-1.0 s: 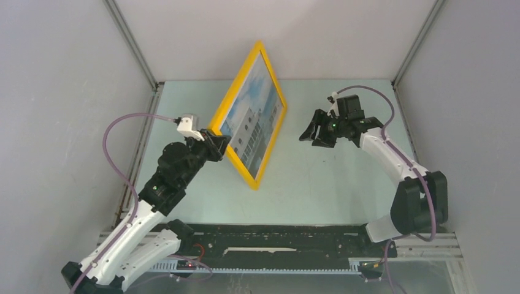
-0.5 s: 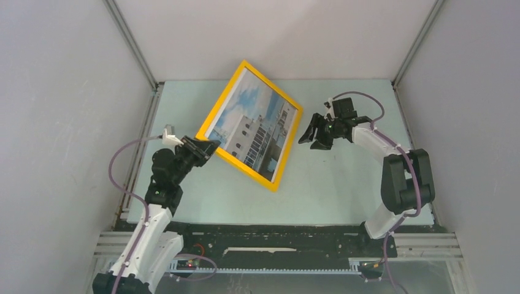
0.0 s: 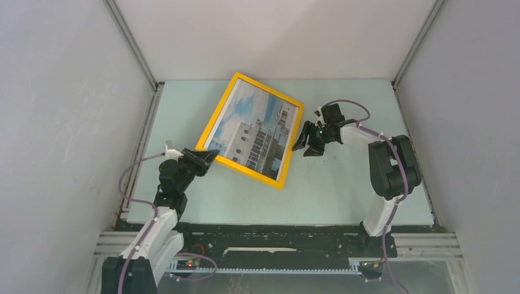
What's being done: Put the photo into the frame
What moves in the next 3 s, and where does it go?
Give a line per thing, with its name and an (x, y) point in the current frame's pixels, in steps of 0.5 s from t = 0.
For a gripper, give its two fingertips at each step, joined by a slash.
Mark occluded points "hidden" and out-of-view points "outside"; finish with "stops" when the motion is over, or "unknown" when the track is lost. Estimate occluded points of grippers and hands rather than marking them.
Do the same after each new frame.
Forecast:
yellow picture frame with photo: (254, 129) (255, 129) (253, 132) (241, 134) (218, 131) (215, 129) (207, 125)
robot's left gripper: (216, 153)/(216, 151) (217, 160)/(218, 158) (207, 175)/(210, 166) (190, 174)/(199, 157) (177, 157)/(193, 142) (176, 150)/(194, 136) (174, 150)/(192, 137)
robot's right gripper: (293, 149)/(303, 154) (290, 151)/(298, 156) (283, 154)/(292, 159) (275, 153)/(283, 159) (227, 153)/(238, 159) (242, 141)/(251, 150) (220, 141)/(229, 149)

